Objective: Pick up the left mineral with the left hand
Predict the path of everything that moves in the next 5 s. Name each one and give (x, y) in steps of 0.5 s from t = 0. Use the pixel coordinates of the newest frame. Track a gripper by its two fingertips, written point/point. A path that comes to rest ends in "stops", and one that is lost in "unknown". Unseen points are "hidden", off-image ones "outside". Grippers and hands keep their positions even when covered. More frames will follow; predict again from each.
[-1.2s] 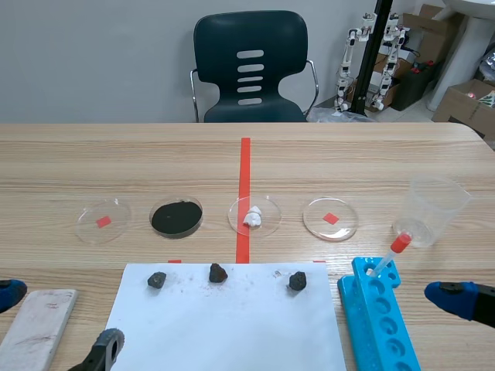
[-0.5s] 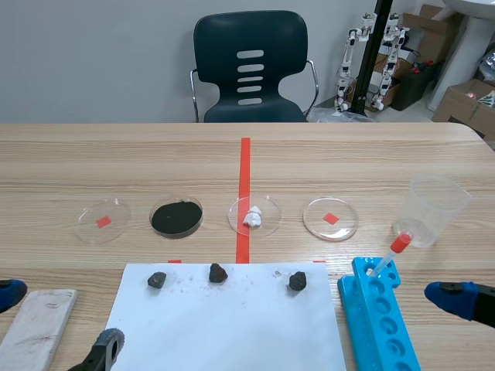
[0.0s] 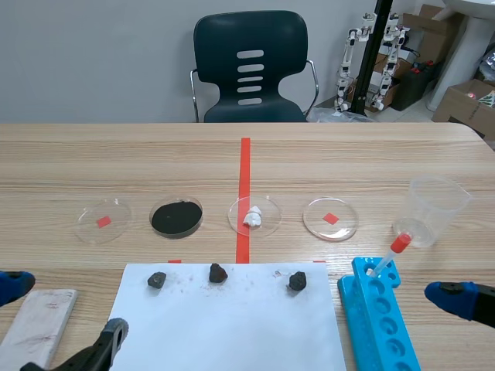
dark gray mineral: (157, 280) (157, 280) (157, 280) hidden hidden (157, 280) (157, 280) hidden hidden (98, 252) (101, 260)
robot's left gripper: (30, 286)/(112, 322) (62, 260)/(133, 272) (113, 246)/(175, 248) (115, 268)/(174, 265) (132, 269)/(191, 269) (129, 277)/(187, 277) (146, 275)/(168, 275) (152, 275)/(162, 275) (137, 264)/(146, 264) (112, 213)/(124, 217) (101, 273)/(114, 283)

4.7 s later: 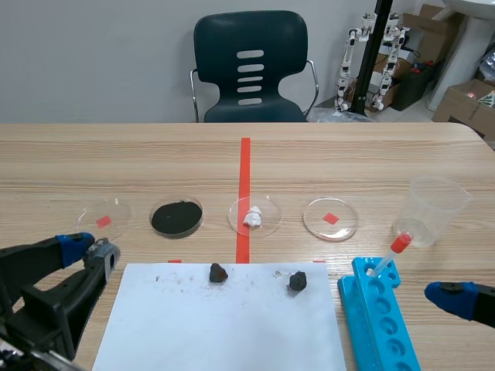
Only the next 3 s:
dark gray mineral: (98, 252) (102, 265) (106, 279) (109, 290) stops
robot's left gripper: (93, 239)/(106, 244) (105, 279)/(117, 289) stops

